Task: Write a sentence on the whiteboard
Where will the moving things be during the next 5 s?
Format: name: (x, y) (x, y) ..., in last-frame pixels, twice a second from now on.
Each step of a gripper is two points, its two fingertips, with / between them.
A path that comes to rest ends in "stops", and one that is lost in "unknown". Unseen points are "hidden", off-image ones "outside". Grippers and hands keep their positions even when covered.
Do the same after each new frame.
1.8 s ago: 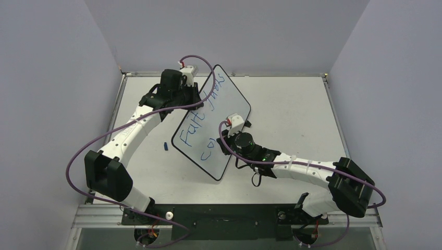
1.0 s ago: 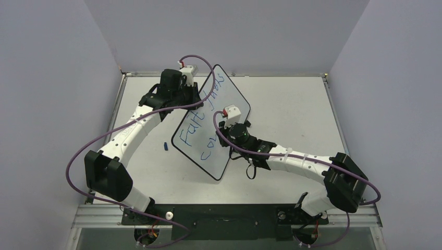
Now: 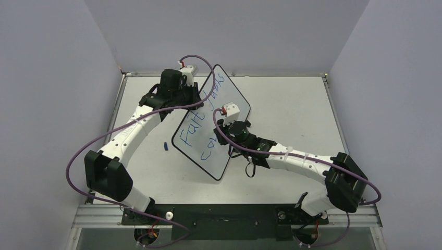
robot's right gripper: (214, 130)/(217, 129) (218, 134)/(220, 133) (222, 133)/(224, 132) (218, 122)/(220, 121) (217, 124)/(219, 123) (216, 125)/(218, 124) (221, 128)/(223, 127) (221, 128)/(223, 127) (221, 128)/(223, 127) (218, 125)/(220, 124) (216, 120)/(218, 119)

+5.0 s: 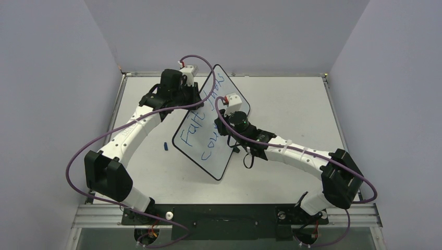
marker pen: (220, 124) (226, 120) (230, 120) (227, 119) (226, 119) (226, 118) (224, 120) (224, 123) (225, 121) (225, 118) (226, 117)
robot's right gripper: (216, 120)/(218, 119) (223, 116)/(225, 116) (226, 117)/(228, 116) (224, 117)/(226, 116) (221, 116)/(224, 115) (221, 116)/(223, 115) (219, 117)/(221, 116) (219, 122)/(222, 121) (221, 122)/(223, 121) (221, 118)/(223, 117) (220, 115)/(222, 114)

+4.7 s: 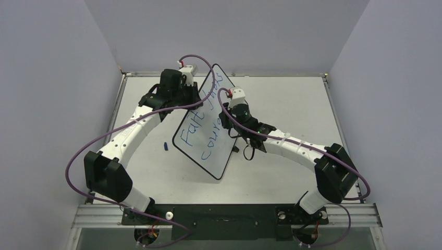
marker pen: (224, 117) (227, 118) (229, 119) (232, 117) (235, 109) (231, 106) (230, 107) (230, 107) (230, 109) (230, 113) (229, 113)
robot's right gripper: (220, 115)/(222, 114) (220, 115)/(222, 115) (224, 118)/(226, 118) (229, 115)/(232, 115) (231, 107)/(233, 107) (227, 103)/(229, 103) (226, 105)/(228, 105) (225, 105)/(227, 104) (224, 106)/(226, 106) (225, 112)/(227, 111) (224, 112)/(226, 112)

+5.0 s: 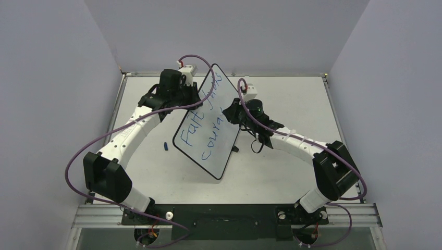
robot's right gripper: (223, 112)/(225, 111) (223, 104)/(225, 104) (225, 105)/(227, 105) (223, 106)/(225, 106) (223, 108)/(225, 108) (224, 112)/(226, 111) (226, 112)/(228, 112) (227, 103)/(229, 103) (225, 105)/(227, 105) stops

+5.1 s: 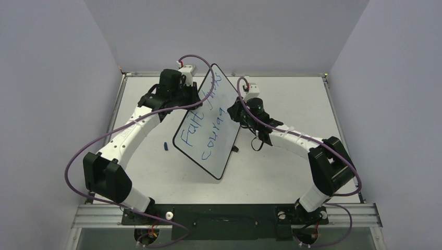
marker pen: (233, 112) (232, 116) (234, 113) (235, 108) (234, 108) (232, 104) (235, 100) (234, 98) (234, 102) (234, 106) (236, 110)
robot's right gripper: (228, 110)/(230, 110) (229, 115)/(231, 115) (226, 111)/(228, 111) (231, 105)/(233, 105) (230, 107)/(232, 107) (228, 103)/(230, 103) (230, 99)/(232, 99) (229, 97)/(231, 97) (228, 100)/(229, 100) (228, 106)/(230, 106) (231, 108)/(233, 108)

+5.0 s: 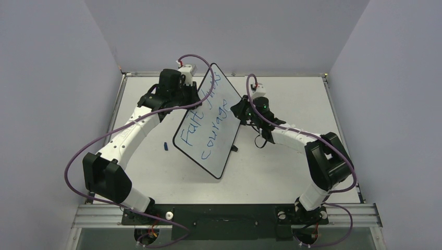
black-framed whiteboard: (212, 122) (212, 122) (212, 122) (213, 120) (213, 117) (214, 115) (214, 113) (213, 115) stops
marker pen: (236, 110) (239, 105) (245, 102) (253, 106) (252, 111) (250, 116) stops
robot's left gripper: (197, 102)/(200, 102) (197, 102)/(200, 102) (198, 102)/(201, 102) (199, 100)/(202, 101) (201, 95)/(204, 96) (198, 95)/(202, 95) (192, 97)/(198, 98) (188, 100)/(195, 101) (186, 102)/(195, 104) (183, 106)/(194, 108) (181, 108)/(193, 111)
robot's right gripper: (232, 108)/(233, 108) (235, 105)/(237, 105) (238, 100)/(239, 101) (251, 105)/(253, 105) (253, 110)/(255, 110) (248, 116)/(250, 116) stops

